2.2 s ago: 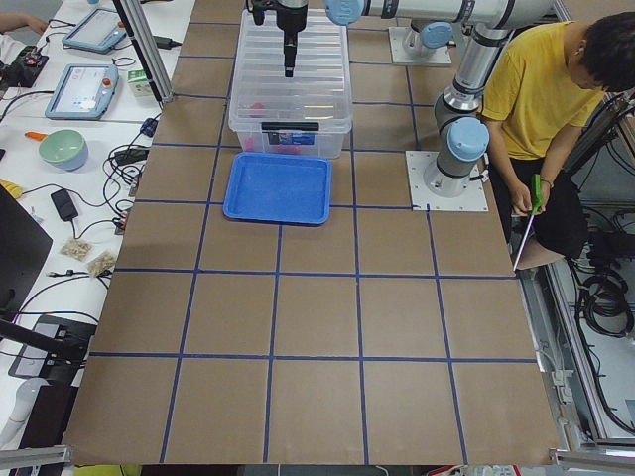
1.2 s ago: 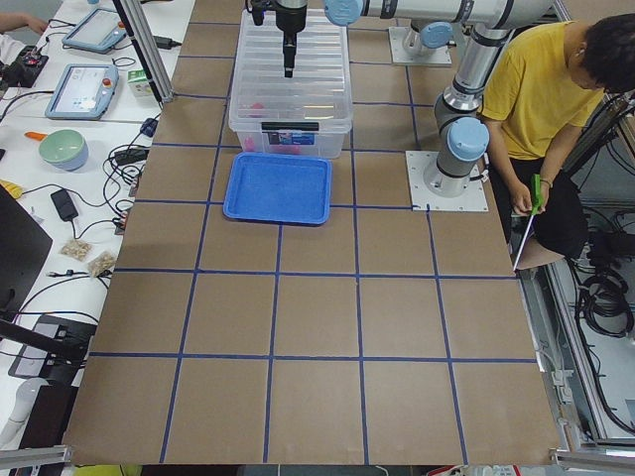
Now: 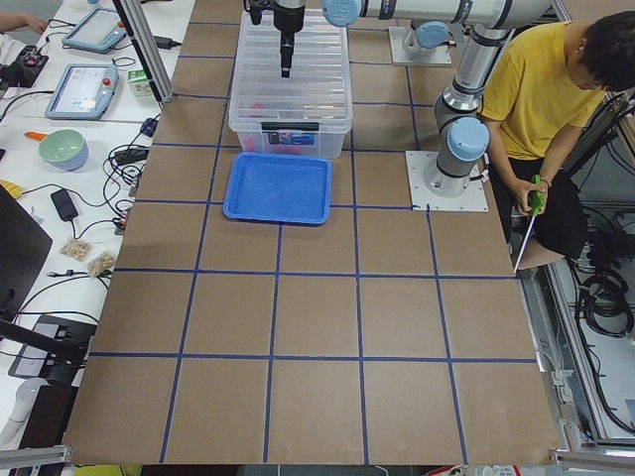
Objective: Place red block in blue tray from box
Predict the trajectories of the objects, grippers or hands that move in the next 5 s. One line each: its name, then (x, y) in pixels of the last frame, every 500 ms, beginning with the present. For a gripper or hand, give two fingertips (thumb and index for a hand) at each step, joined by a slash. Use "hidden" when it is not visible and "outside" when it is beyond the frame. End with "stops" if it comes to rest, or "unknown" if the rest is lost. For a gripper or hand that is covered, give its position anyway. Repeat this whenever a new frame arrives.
clear plastic box lid: (292, 63) (292, 60) (292, 56) (292, 52) (292, 46) (293, 40) (293, 35) (294, 29) stops
robot's left gripper: (286, 79)/(286, 60) (285, 79)/(286, 60) (285, 79)/(286, 60) (285, 79)/(286, 60) (285, 79)/(286, 60) (286, 80)/(286, 61) (280, 84)/(280, 65) (288, 94)/(288, 76) (289, 105)/(290, 87) (288, 108)/(290, 90) (284, 116)/(286, 98)
robot's right gripper: (293, 8)/outside (292, 18)/(294, 5) (290, 18)/(291, 5) (290, 12)/outside (290, 5)/outside (290, 0)/outside outside outside outside outside outside

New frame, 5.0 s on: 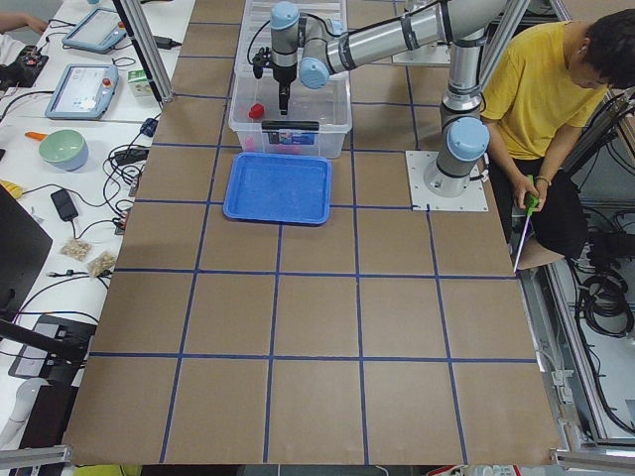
robot's left gripper: (284, 116)/(286, 98) (283, 125)/(286, 108) (283, 132)/(286, 114) (284, 137)/(286, 119) (285, 139)/(286, 121) (285, 136)/(285, 120) stops

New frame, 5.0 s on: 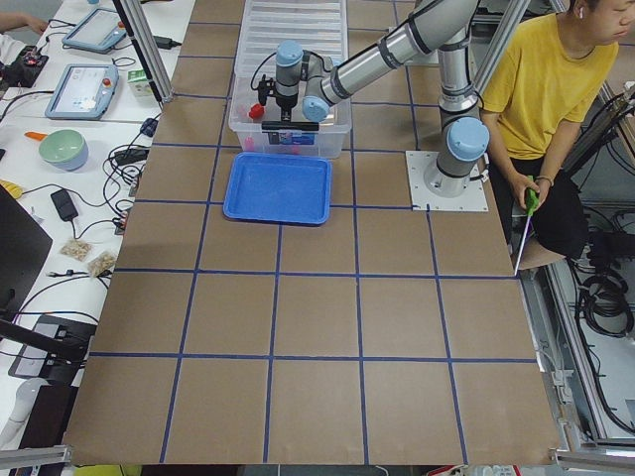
red block: (295, 150) (295, 150) (295, 150) (294, 147) (293, 136) (292, 125) (289, 120) (283, 124) (281, 136) (282, 156) (283, 177)
green-handled reacher stick: (527, 224) (528, 232) (529, 240) (557, 278) hidden hidden hidden hidden hidden hidden hidden
hand of person in yellow on the left: (539, 190)/(526, 207) (540, 186)/(527, 204) (540, 181)/(529, 202) (548, 161)/(543, 183) (574, 112)/(567, 129) (600, 63)/(591, 75) (614, 37)/(603, 47) outside outside outside outside
robot's left gripper: (285, 134)/(285, 117) (285, 133)/(285, 116) (285, 135)/(286, 118) (287, 137)/(288, 119) (287, 136)/(287, 122) (286, 131)/(286, 123) (286, 110)/(286, 103) (280, 113)/(279, 105) (274, 168)/(273, 159) (282, 191)/(281, 183) (279, 193)/(278, 172)

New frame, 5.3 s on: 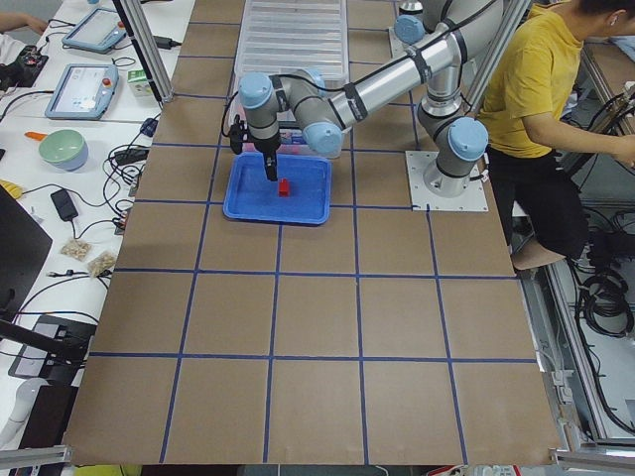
clear plastic box lid: (294, 24) (294, 24) (293, 29) (293, 35) (293, 42) (292, 49) (292, 56) (292, 62) stops
robot's left gripper: (275, 180)/(273, 157) (275, 129)/(275, 107) (287, 99)/(289, 77) (291, 83)/(294, 64) stops
robot's right gripper: outside outside outside outside outside (290, 7)/outside (288, 12)/(290, 1) (287, 15)/(290, 4) (287, 14)/(289, 3) outside outside

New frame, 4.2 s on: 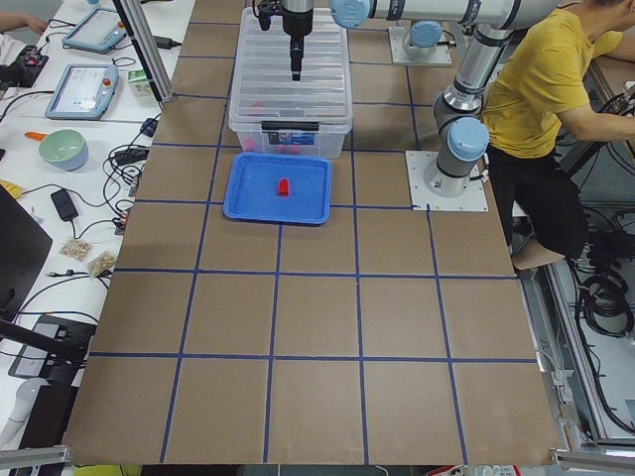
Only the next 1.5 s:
robot's right gripper: (285, 11)/outside outside outside outside

